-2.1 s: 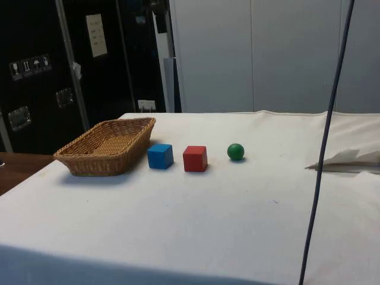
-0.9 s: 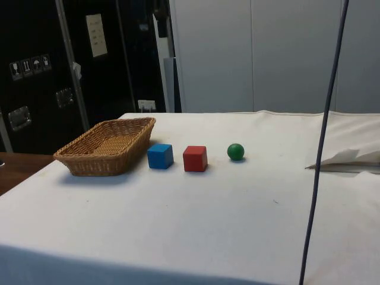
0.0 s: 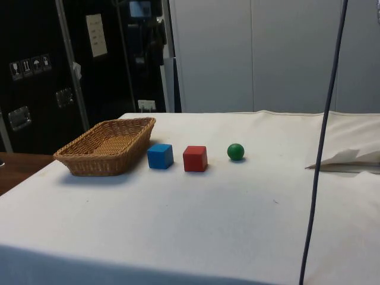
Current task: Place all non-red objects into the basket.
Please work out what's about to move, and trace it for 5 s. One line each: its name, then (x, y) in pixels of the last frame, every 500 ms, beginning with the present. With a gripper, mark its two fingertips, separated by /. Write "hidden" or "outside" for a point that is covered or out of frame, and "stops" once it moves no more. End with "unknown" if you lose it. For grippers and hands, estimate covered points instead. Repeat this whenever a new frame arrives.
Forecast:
blue cube: (160, 156) (160, 156) (160, 156) (160, 156) (160, 156) (160, 156) (160, 156) (158, 158) (154, 150) (148, 130) (138, 112)
black robot gripper: (142, 71)/(159, 64) (146, 85)/(163, 75) (150, 102)/(166, 92) (153, 120)/(166, 109) (152, 135)/(167, 123) (151, 150)/(166, 138) (150, 160)/(166, 147) (152, 164)/(163, 152) (151, 157)/(159, 146) (144, 136)/(154, 126) (134, 117)/(145, 109)

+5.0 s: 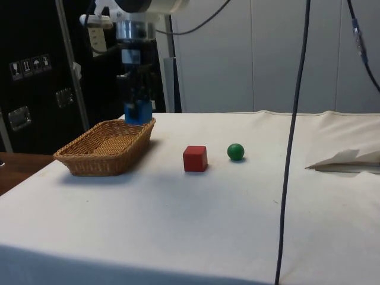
blue cube: (138, 112) (121, 114) (110, 123) (105, 137) (103, 147) stops
black robot gripper: (134, 117)/(145, 109) (116, 119)/(128, 111) (105, 129)/(118, 119) (100, 142)/(113, 132) (96, 153)/(114, 141) (91, 148)/(114, 138) (91, 133)/(114, 126) (95, 117)/(118, 111) (100, 101)/(124, 96) (113, 87)/(136, 83) (131, 76)/(150, 74)

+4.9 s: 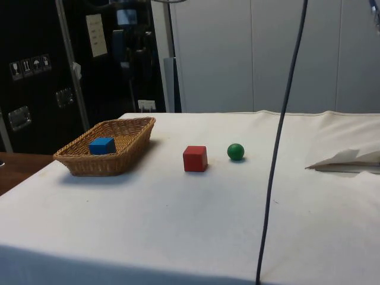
black robot gripper: (128, 77)/(147, 75) (143, 70)/(160, 68) (161, 64)/(175, 59) (178, 64)/(188, 58) (194, 70)/(202, 65) (210, 84)/(216, 79) (222, 100)/(226, 93) (232, 116)/(236, 107) (233, 125)/(238, 113) (236, 137)/(242, 124) (233, 147)/(241, 133)

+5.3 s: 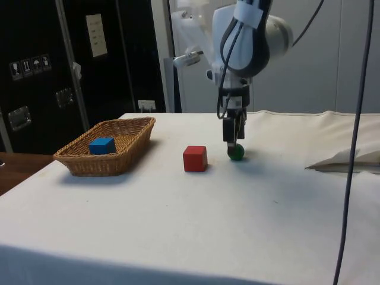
green ball: (236, 152) (236, 152) (236, 150) (230, 137) (221, 121) (208, 103) (193, 90) (176, 87) (163, 95) (150, 103) (139, 111)
black robot gripper: (232, 153)/(240, 138) (230, 157)/(239, 143) (231, 156)/(237, 146) (225, 144)/(232, 134) (215, 128)/(222, 119) (202, 111)/(209, 102) (186, 96)/(195, 88) (169, 94)/(178, 86) (156, 101)/(166, 94) (144, 109)/(154, 101) (133, 117)/(143, 109)

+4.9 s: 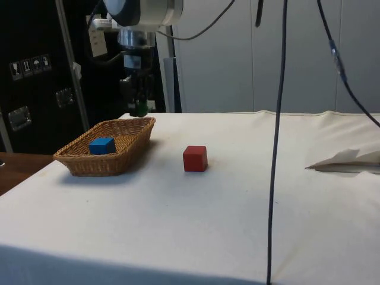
green ball: (140, 109) (135, 120) (130, 131) (125, 142) (130, 141) stops
black robot gripper: (134, 115)/(144, 107) (130, 123)/(142, 115) (126, 131)/(141, 122) (122, 139)/(139, 129) (118, 125)/(136, 117) (119, 110)/(137, 103) (119, 96)/(137, 91) (120, 82)/(136, 80) (123, 72)/(137, 72) (128, 66)/(140, 66) (135, 68)/(146, 68)

